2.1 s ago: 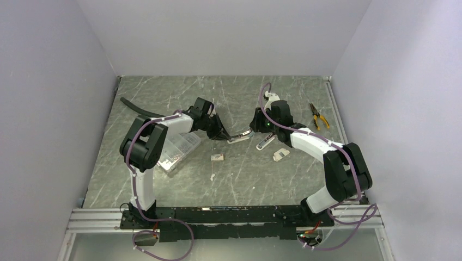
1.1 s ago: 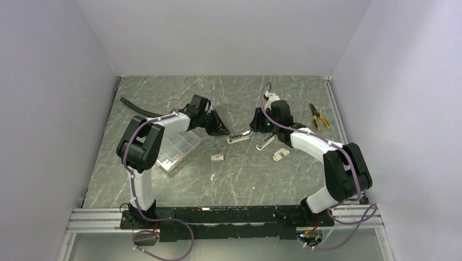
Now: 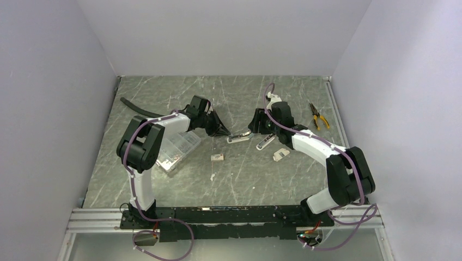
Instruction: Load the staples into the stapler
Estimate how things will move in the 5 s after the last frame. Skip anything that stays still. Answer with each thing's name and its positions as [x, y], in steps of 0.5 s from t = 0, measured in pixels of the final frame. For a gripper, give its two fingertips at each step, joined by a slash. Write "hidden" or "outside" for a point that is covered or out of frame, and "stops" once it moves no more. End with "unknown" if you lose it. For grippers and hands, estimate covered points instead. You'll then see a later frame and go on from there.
small metal staple strip: [232, 135] [232, 136] [232, 136] [233, 136] [235, 136] [235, 136] [235, 134] [236, 127] [240, 121] [241, 117] [243, 118]
robot's left gripper: [229, 134]/[230, 134] [230, 134]/[231, 134] [230, 135]/[231, 135] [230, 136]/[231, 135] [233, 135]/[233, 135] [232, 135]/[233, 135] [233, 135]/[233, 134] [233, 126]/[234, 126] [238, 120]/[239, 120] [240, 116]/[240, 116] [242, 119]/[243, 119]
robot's right gripper: [249, 126]/[258, 126] [249, 127]/[258, 126] [249, 127]/[258, 127] [249, 127]/[258, 127] [249, 127]/[258, 127] [249, 127]/[258, 126] [248, 127]/[259, 126] [252, 122]/[263, 120] [247, 117]/[252, 114] [245, 121]/[248, 118] [245, 120]/[247, 118]

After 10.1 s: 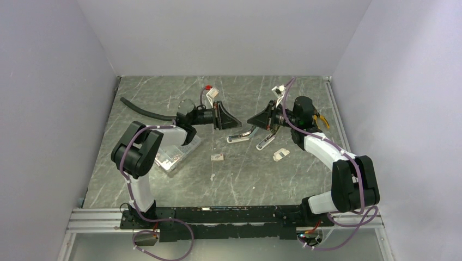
small metal staple strip: [246, 121] [236, 126] [228, 134] [228, 138] [229, 138] [230, 138] [231, 137] [232, 136] [231, 139] stops
robot's left gripper: [241, 123]/[241, 124] [220, 135]/[220, 135] [207, 139]/[208, 139] stops
robot's right gripper: [248, 120]/[248, 120] [237, 124]/[238, 124] [229, 131]/[230, 131] [229, 136]/[230, 136] [231, 135]/[231, 135] [232, 136]/[232, 136] [232, 135]/[232, 135] [233, 134]/[234, 134] [232, 136]/[233, 136] stops

